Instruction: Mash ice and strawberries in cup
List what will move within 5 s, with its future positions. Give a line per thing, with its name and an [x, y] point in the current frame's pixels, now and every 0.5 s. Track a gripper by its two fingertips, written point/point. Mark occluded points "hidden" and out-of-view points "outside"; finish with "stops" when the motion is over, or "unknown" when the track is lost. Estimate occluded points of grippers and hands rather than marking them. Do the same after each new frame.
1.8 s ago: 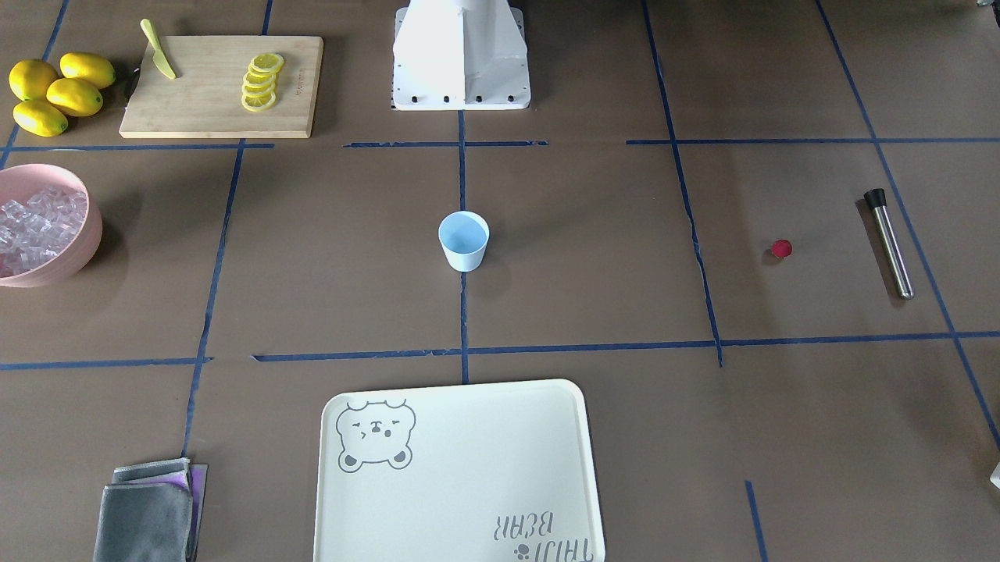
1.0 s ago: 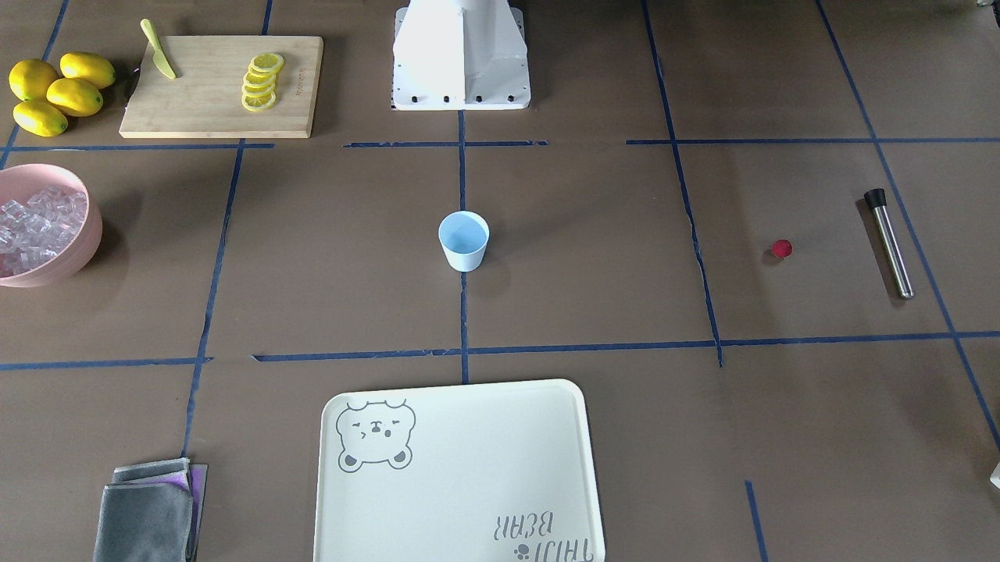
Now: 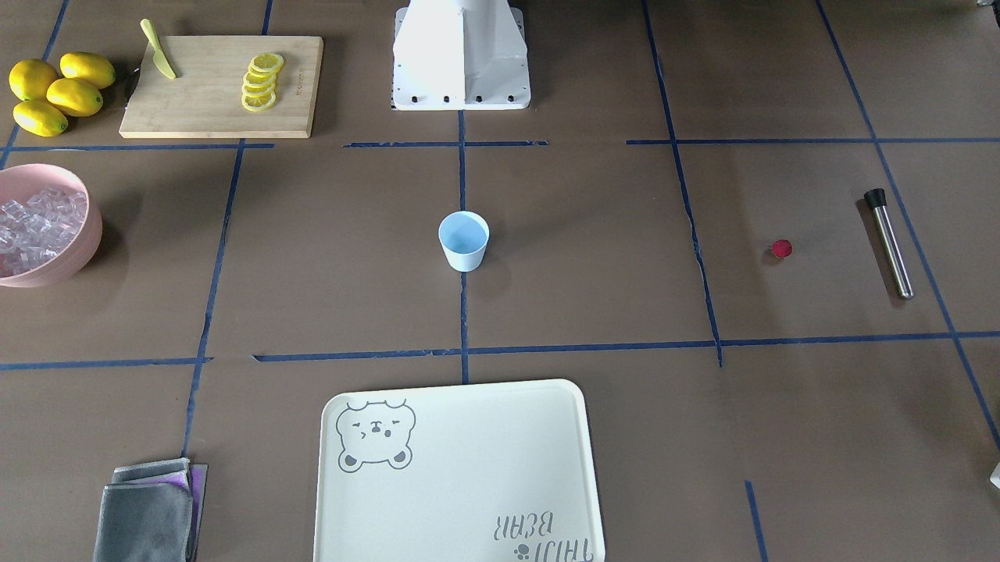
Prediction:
clear ice cube: [9, 239] [9, 239] [9, 239] [9, 239] [9, 239] [9, 239] [9, 239] [7, 241] [4, 241] [1, 236] [39, 234]
robot's right gripper: outside outside outside outside [15, 224]/outside [15, 228]/outside [17, 235]/outside [16, 240]/outside [10, 239]/outside [1, 233]/outside [34, 235]/[17, 239]

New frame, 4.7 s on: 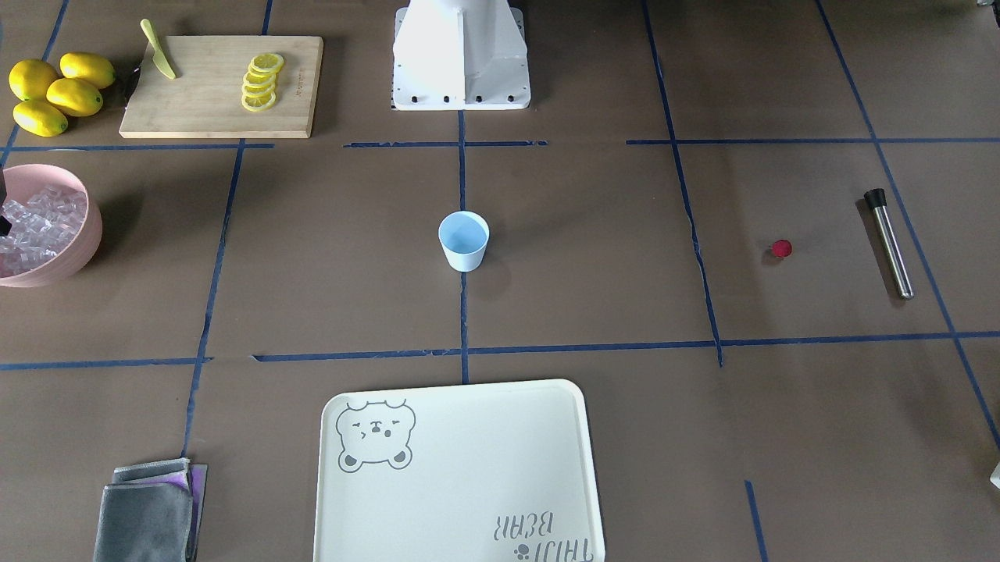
clear ice cube: [0, 234] [73, 234] [146, 234] [226, 234] [334, 233] [442, 233] [470, 237] [466, 243] stops
robot's right gripper: [10, 232]/outside [41, 233]/[24, 238] [111, 241]/[95, 246] [251, 228]/[235, 233] [394, 220]/[378, 223] [474, 229]/[460, 230] [475, 229]/[459, 230] [490, 223]/[437, 228] [475, 231]/[415, 237] [357, 245]/[292, 258] [223, 247]/[153, 267]

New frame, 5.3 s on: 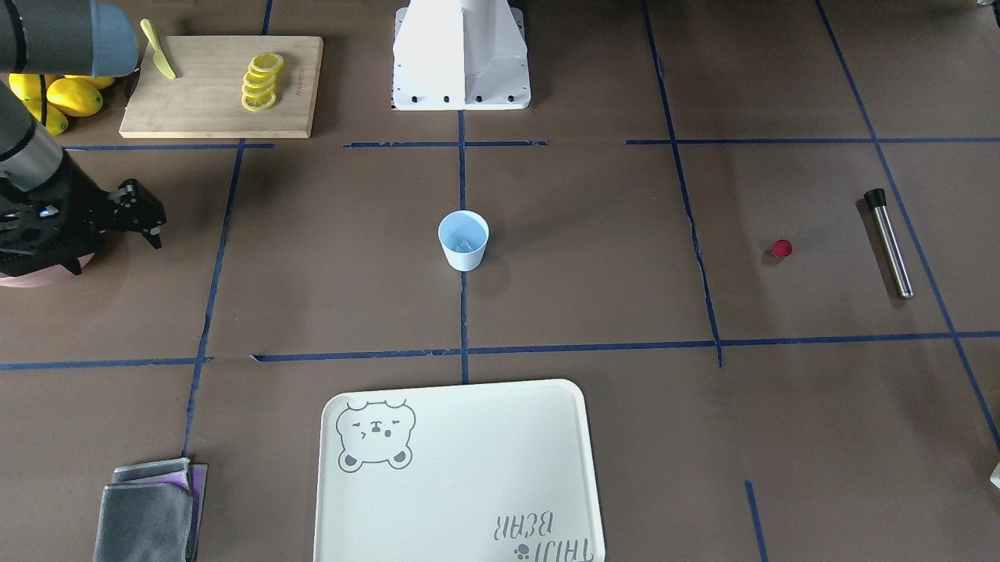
clear ice cube: hidden hidden [28, 222] [28, 222] [28, 222] [28, 222] [28, 221] [27, 219] [27, 218] [29, 222] [114, 221]
robot's right gripper: [160, 244]/[88, 268] [81, 226]/[10, 254] [57, 214]/outside [54, 200]/[4, 226] [52, 204]/[10, 227] [54, 214]/[15, 237] [54, 216]/[19, 236] [46, 221]/[30, 229] [49, 214]/[33, 223] [33, 211]/[14, 219] [124, 226]/[103, 231]

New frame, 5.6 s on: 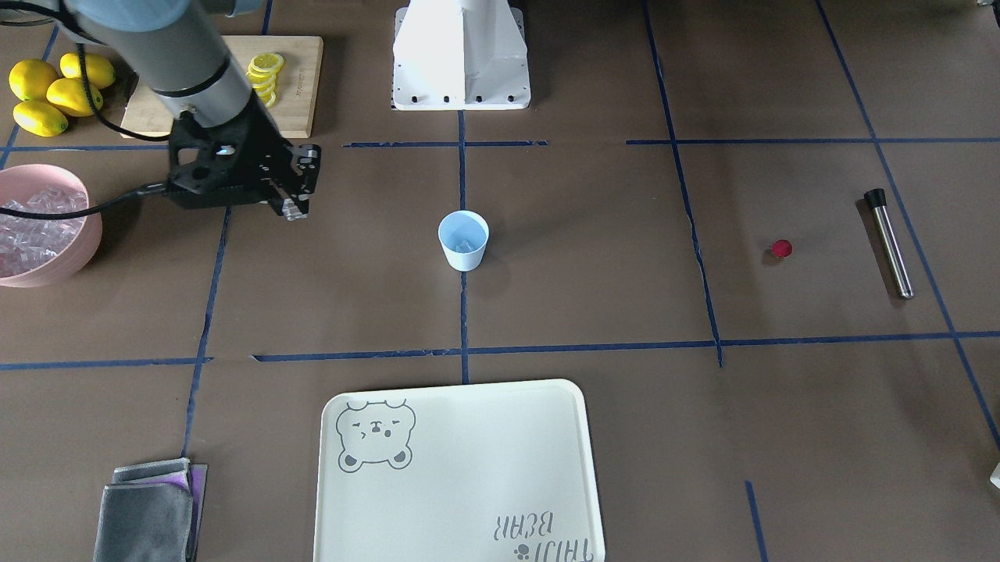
clear ice cube: [292, 209] [407, 207] [455, 216] [461, 232] [466, 247] stops
robot's right gripper: [306, 207]/[287, 209] [431, 203]/[413, 202] [477, 214]/[461, 212] [475, 220]/[459, 218] [481, 220]/[443, 216] [456, 223]/[396, 221] [284, 214]/[216, 226] [132, 182]/[62, 204] [39, 165]/outside [23, 182]/outside [29, 198]/outside

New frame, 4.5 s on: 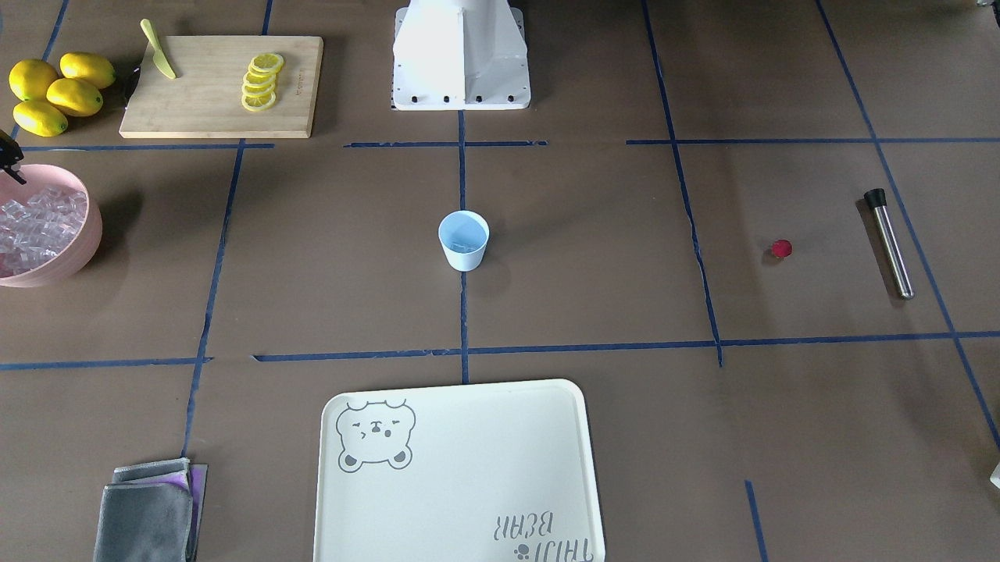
clear ice cube: [14, 211] [14, 211] [15, 212] [16, 214] [62, 234] [112, 255] [171, 271] [279, 256] [387, 241] [435, 233] [451, 229]
robot's right gripper: [23, 180]/outside [28, 197]/outside [37, 201]/outside [27, 209]/[13, 216] [35, 226]/[20, 233] [74, 265]/[57, 270] [188, 270]/[172, 274] [298, 264]/[282, 266] [408, 245]/[393, 245] [469, 233]/[455, 232] [475, 227]/[461, 226]

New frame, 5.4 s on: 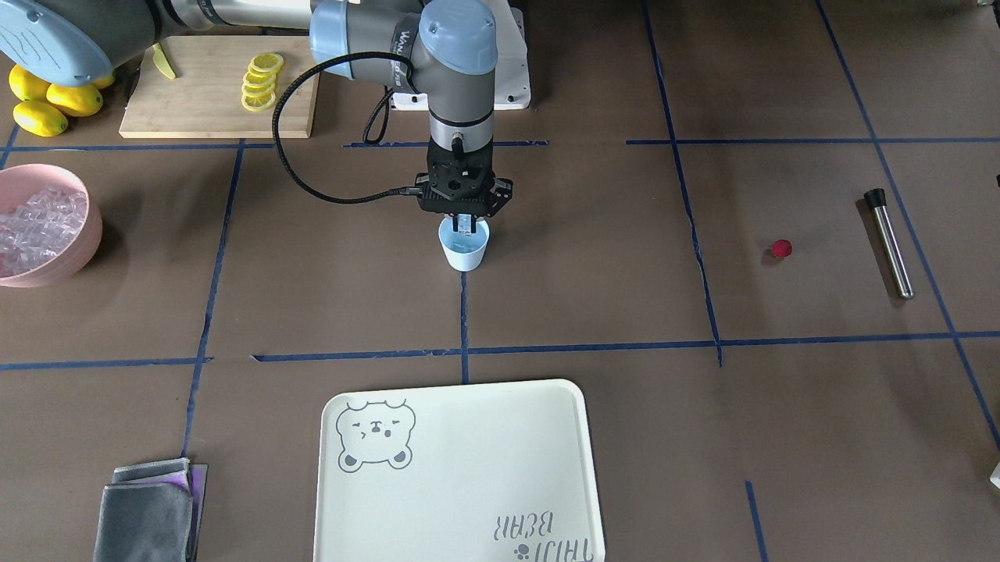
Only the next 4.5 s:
robot's left gripper: outside outside/[998, 183] outside outside/[998, 186] outside outside outside/[995, 211] [955, 226]/[899, 215] [859, 231]/[808, 225] [810, 234]/[760, 229]
robot's right gripper: [471, 226]/[458, 225] [482, 224]/[441, 221] [471, 237]/[410, 236] [341, 281]/[272, 288] [108, 285]/[29, 306] outside outside stops

